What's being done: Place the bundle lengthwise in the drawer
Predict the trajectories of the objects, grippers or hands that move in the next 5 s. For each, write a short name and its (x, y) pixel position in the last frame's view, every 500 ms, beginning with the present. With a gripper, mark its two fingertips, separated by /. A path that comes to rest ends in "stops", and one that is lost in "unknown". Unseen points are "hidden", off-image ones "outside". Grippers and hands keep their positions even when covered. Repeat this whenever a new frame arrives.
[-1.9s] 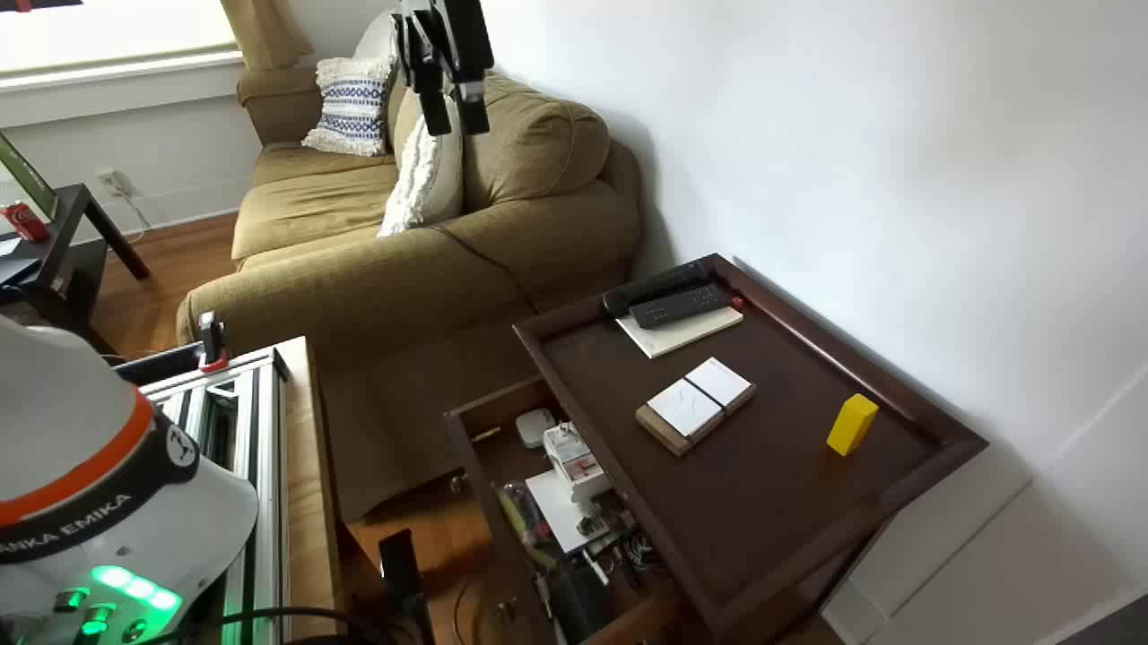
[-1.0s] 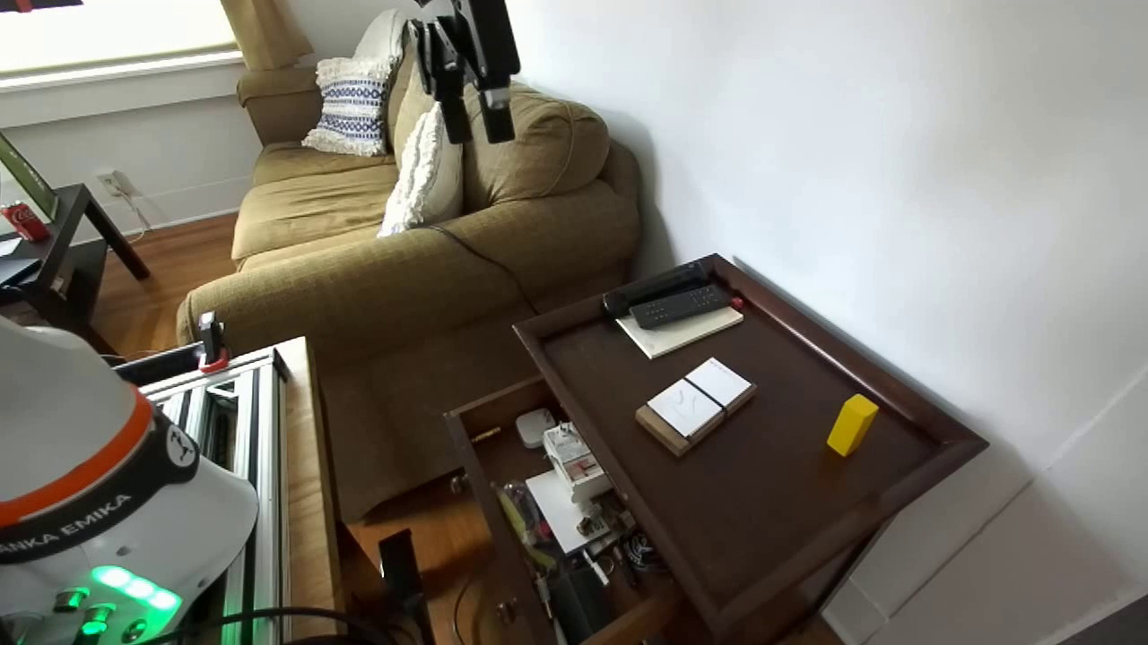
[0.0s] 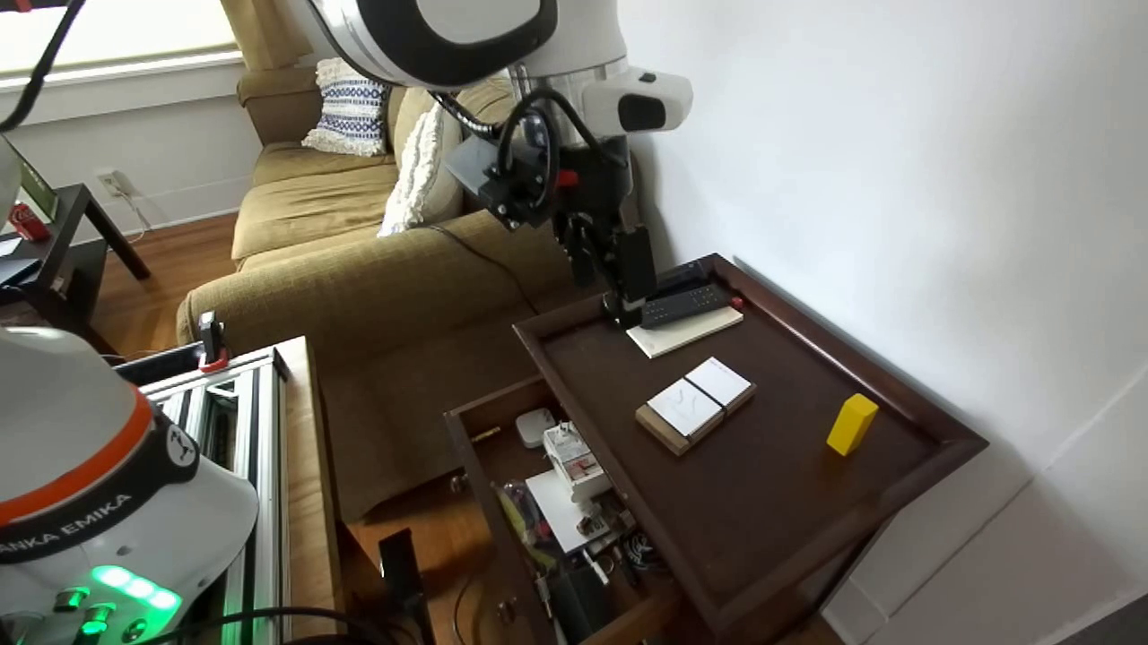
gripper: (633, 326)/(590, 289) (660, 366)/(619, 323) (666, 404)/(621, 363) (672, 401)/(626, 361) (683, 405)/(636, 368) (696, 427)/(649, 391) (702, 438)/(655, 402) (704, 440)/(656, 402) (710, 438)/(660, 401) (715, 416)/(663, 383) (721, 415)/(668, 381)

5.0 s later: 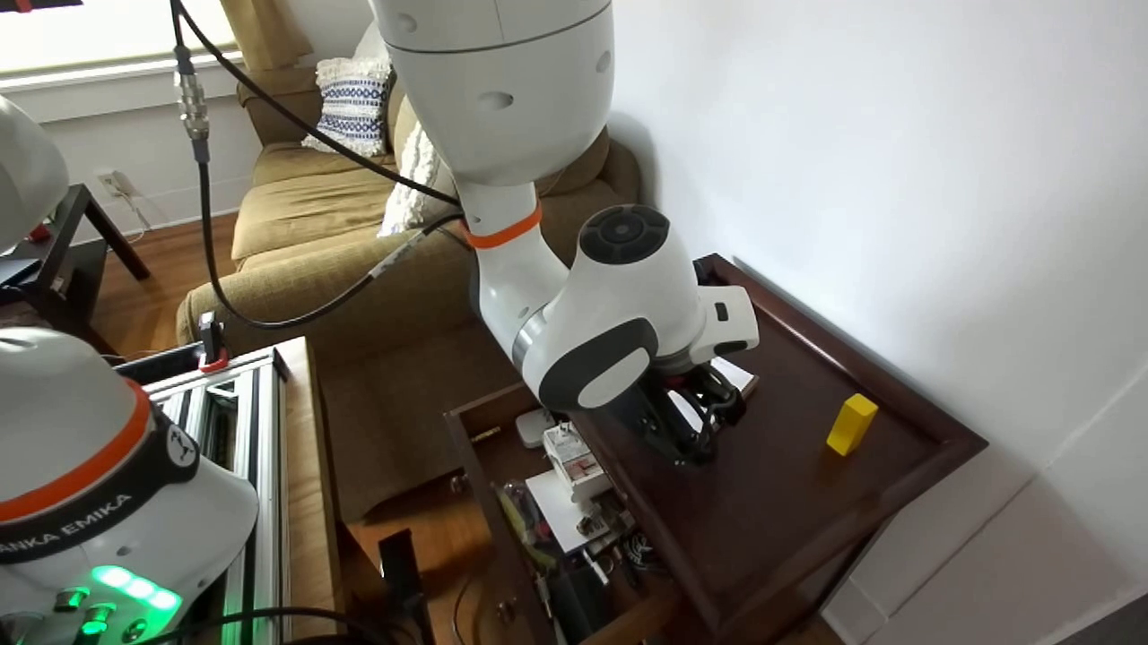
white banded card bundle: (696, 405) (696, 405) (696, 405) (695, 404) (692, 401) (692, 401) (687, 399) (647, 410) (606, 421) (588, 423) (583, 418)
gripper: (721, 415)/(668, 381) (717, 418)/(665, 384) (712, 425)/(661, 390) (713, 426)/(662, 391) (718, 436)/(666, 400) (712, 440)/(662, 406) (707, 442)/(660, 406) (652, 443)/(613, 399) (595, 446)/(565, 395) (573, 444)/(551, 391) (567, 424)/(554, 376)

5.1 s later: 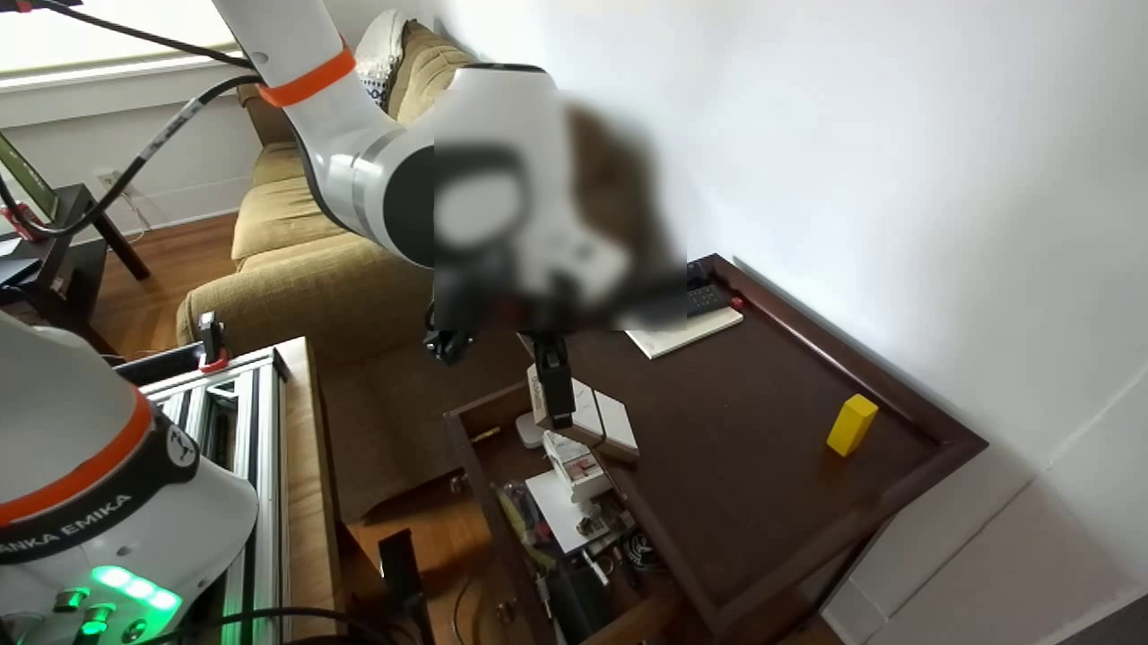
white banded card bundle: (583, 417) (565, 460) (560, 473) (560, 470) (560, 477) (558, 478) (561, 473) (563, 473) (563, 473) (550, 477) (545, 493)
gripper: (564, 422)/(552, 376) (555, 428)/(547, 383) (565, 453)/(553, 405) (591, 431)/(570, 380) (571, 443)/(548, 393) (566, 462)/(541, 411) (589, 459)/(561, 410) (597, 459)/(570, 414) (598, 458)/(571, 413) (592, 461)/(569, 411) (568, 495)/(567, 432)

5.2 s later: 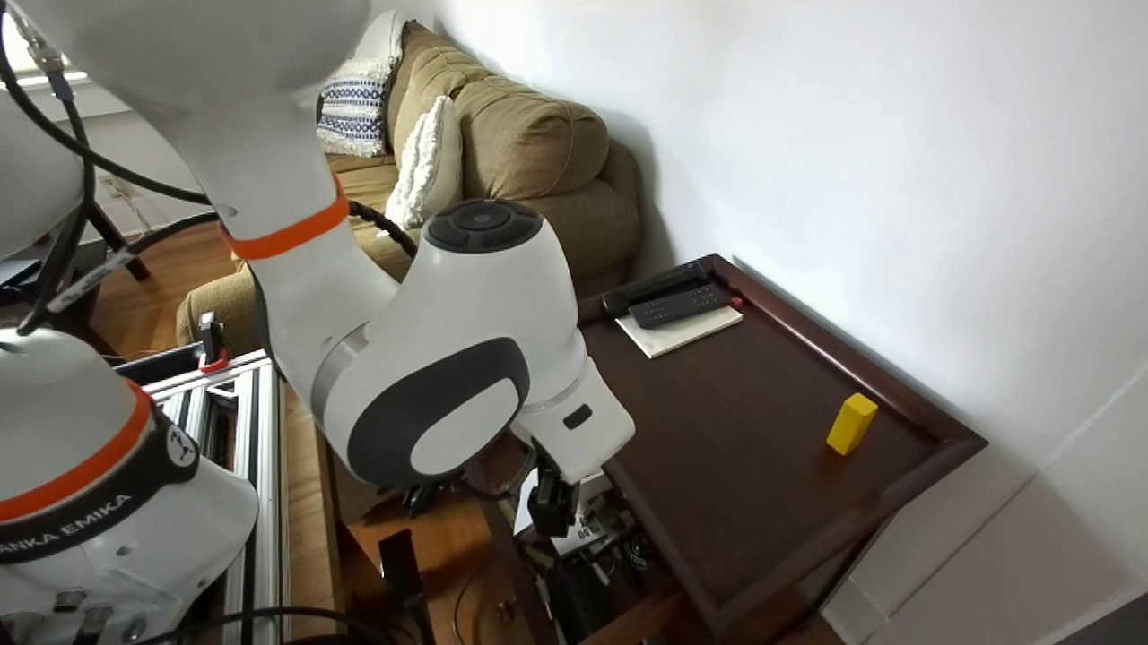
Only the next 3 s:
white banded card bundle: (545, 502) hidden hidden hidden (596, 543) stops
gripper: (567, 516)/(576, 448) (553, 547)/(585, 476) (553, 554)/(595, 491) (562, 548)/(606, 489) (561, 548)/(607, 486) (606, 513)/(628, 440) (636, 421)/(624, 354)

